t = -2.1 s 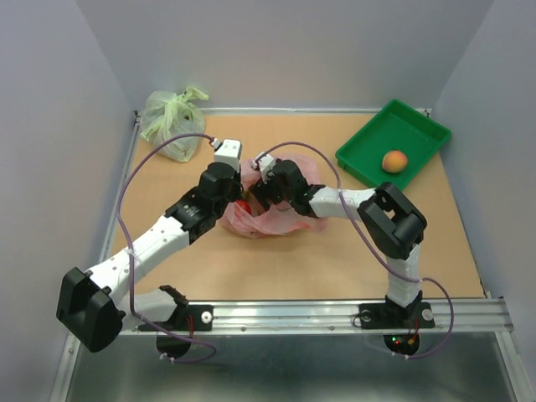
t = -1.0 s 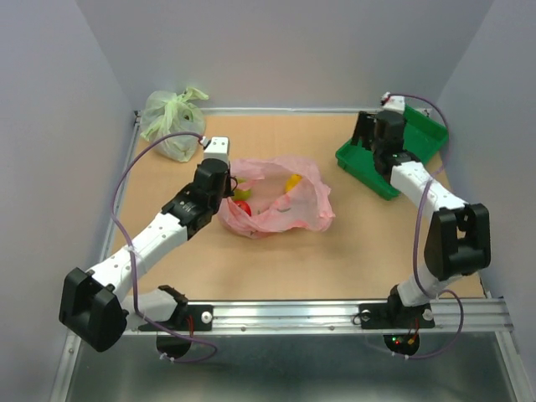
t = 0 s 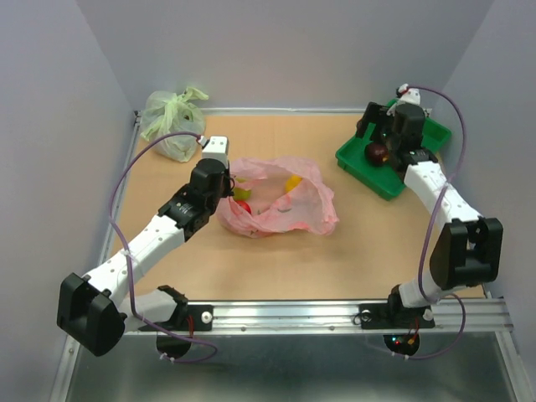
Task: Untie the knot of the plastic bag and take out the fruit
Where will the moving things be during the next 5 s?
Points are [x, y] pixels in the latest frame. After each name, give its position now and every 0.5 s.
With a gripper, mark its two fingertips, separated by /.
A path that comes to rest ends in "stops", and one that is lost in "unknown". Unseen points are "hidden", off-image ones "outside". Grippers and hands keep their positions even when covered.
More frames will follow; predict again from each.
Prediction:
yellow lemon: [293, 183] [293, 183] hidden hidden hidden [282, 182] [273, 192] [276, 204] [277, 209] stops
robot's right gripper: [356, 123]/[383, 128] [265, 176]/[282, 164] [279, 192]/[296, 183] [287, 171]/[305, 163] [289, 172]/[301, 166] [279, 173]/[286, 168] [268, 185]/[273, 179] [269, 204]/[285, 191] [282, 216]/[302, 203] [278, 208]/[298, 193] [269, 203]/[286, 191]

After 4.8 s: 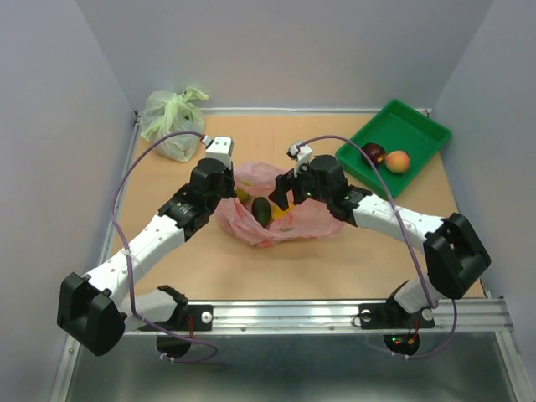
pink plastic bag: [277, 206] [276, 206] [278, 207] [279, 206] [280, 206] [279, 206] [275, 210] [276, 216] [275, 217] [273, 214] [272, 209]
peach: [398, 162] [398, 162] [398, 162] [398, 162] [399, 159] [400, 154] stops
yellow lemon: [281, 210] [278, 212] [280, 194] [339, 161] [372, 159] [390, 164] [397, 167] stops
robot's left gripper: [230, 177]/[231, 177] [230, 177]/[231, 177] [229, 177]/[230, 177] [228, 177]/[229, 177] [228, 176]/[228, 176] [228, 177]/[229, 177] [233, 188]/[234, 188] [232, 214]/[233, 214] [230, 211]/[231, 211] [230, 200]/[230, 200] [230, 200]/[231, 200]
robot's right gripper: [268, 196]/[286, 183] [270, 208]/[280, 201] [270, 186]/[277, 179] [332, 139]/[343, 138] [378, 143]/[388, 147] [360, 124]/[387, 130] [270, 189]/[284, 179] [297, 234]/[304, 231] [290, 229]/[304, 223] [263, 217]/[283, 205] [249, 211]/[270, 199]

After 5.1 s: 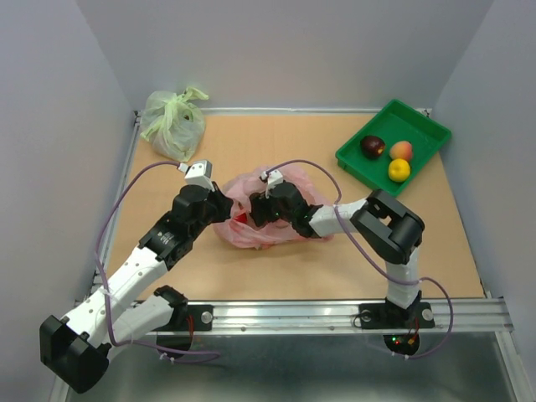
pink plastic bag: [272, 208] [268, 208] [270, 206] [269, 199] [269, 199] [268, 199] [289, 193] [284, 195] [278, 197] stops
dark green avocado: [259, 205] [265, 193] [294, 185] hidden [374, 169] [374, 169] hidden [374, 169] stops
bright red round fruit: [240, 218] [238, 217] [236, 214] [229, 210] [229, 210] hidden [265, 197] [264, 193] [260, 189] hidden hidden
green pear: hidden hidden [232, 203] [228, 203] [228, 202] [227, 199] [272, 186] [278, 183] [275, 184] hidden hidden
robot's left gripper: [230, 200]/[231, 200] [224, 199]/[225, 199] [217, 189]/[218, 189] [215, 189]/[216, 189] [214, 188]/[215, 188] [216, 183]/[216, 183] [261, 173]/[261, 173] [236, 206]/[237, 206] [235, 196]/[236, 195] [240, 194]/[241, 194] [247, 206]/[248, 206]
robot's right gripper: [250, 211]/[270, 200] [260, 200]/[274, 191] [288, 195]/[304, 187] [360, 140]/[379, 143] [367, 155]/[391, 164] [354, 143]/[380, 150] [313, 168]/[336, 161] [282, 204]/[299, 190] [269, 205]/[285, 194] [241, 205]/[256, 190] [232, 201]/[244, 190]

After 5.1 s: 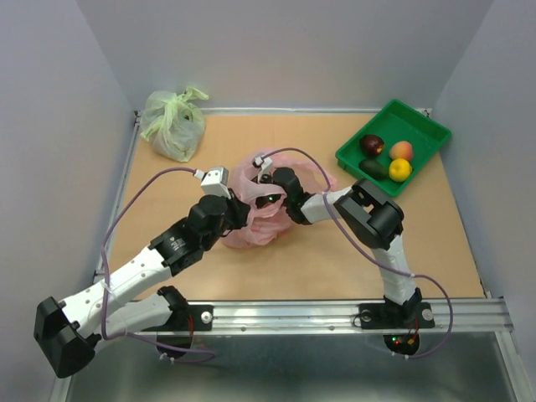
pink plastic bag: [275, 198] [278, 202] [270, 205] [267, 206] [265, 209] [265, 209] [265, 208] [265, 207] [264, 205] [261, 203] [257, 196]
dark red apple: [372, 146] [372, 146] [372, 146] [372, 146] hidden hidden hidden [387, 128] stops
bright red round fruit: hidden [256, 201] [280, 183] [307, 165] hidden [378, 150] stops
robot's left gripper: [247, 206]/[248, 206] [232, 202]/[233, 202] [214, 188]/[215, 188] [210, 190]/[211, 190] [209, 188]/[210, 188] [211, 188]/[212, 188] [213, 187]/[213, 187] [213, 188]/[214, 188] [213, 188]/[214, 188] [215, 187]/[215, 187] [218, 188]/[219, 188]
robot's right gripper: [232, 201]/[244, 190] [247, 208]/[260, 196] [266, 198]/[282, 185] [329, 148]/[354, 147] [354, 144]/[374, 149] [367, 141]/[392, 149] [354, 129]/[380, 134] [265, 194]/[282, 177] [259, 218]/[272, 202] [253, 191]/[268, 174] [254, 191]/[270, 172]

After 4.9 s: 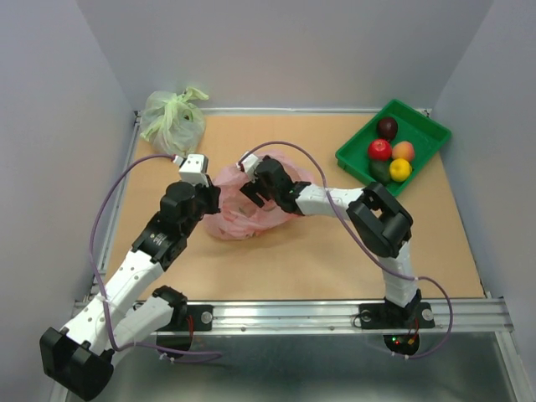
pink plastic bag: [256, 197] [259, 194] [256, 197] [252, 210] [250, 217] [250, 216] [254, 218] [253, 215] [246, 210] [230, 201] [219, 199]
green pear: hidden hidden [256, 175] [254, 201] [255, 217] [253, 190] [324, 143] hidden hidden [360, 162] [360, 162]
robot's left gripper: [218, 188]/[218, 188] [222, 188]/[223, 189] [220, 187]/[221, 187] [213, 185]/[214, 185] [220, 190]/[221, 190] [219, 193]/[220, 193] [211, 187]/[212, 187] [208, 185]/[209, 185] [201, 182]/[201, 182] [175, 186]/[178, 185] [131, 196]/[163, 182]
robot's right gripper: [254, 192]/[270, 173] [252, 180]/[263, 169] [253, 188]/[266, 175] [254, 216]/[263, 201] [254, 231]/[261, 217] [255, 202]/[263, 184] [310, 151]/[331, 144] [358, 147]/[376, 150] [355, 146]/[381, 153] [382, 120]/[411, 128] [408, 157]/[441, 163]

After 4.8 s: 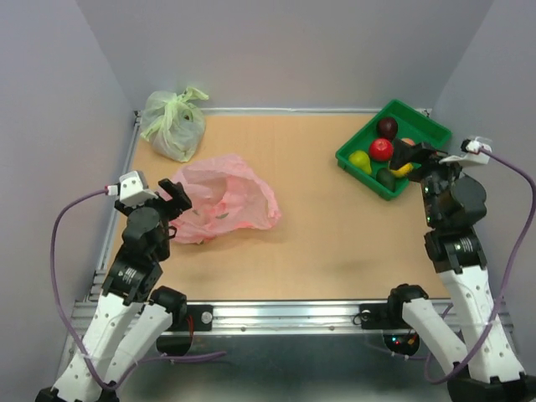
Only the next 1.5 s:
robot's left gripper: [150, 194]/[179, 182] [97, 218]/[127, 204] [92, 224]/[122, 208] [95, 224]/[125, 207]
robot's right gripper: [397, 138]/[429, 145] [409, 183]/[443, 185] [403, 193]/[437, 194] [402, 194]/[436, 194]

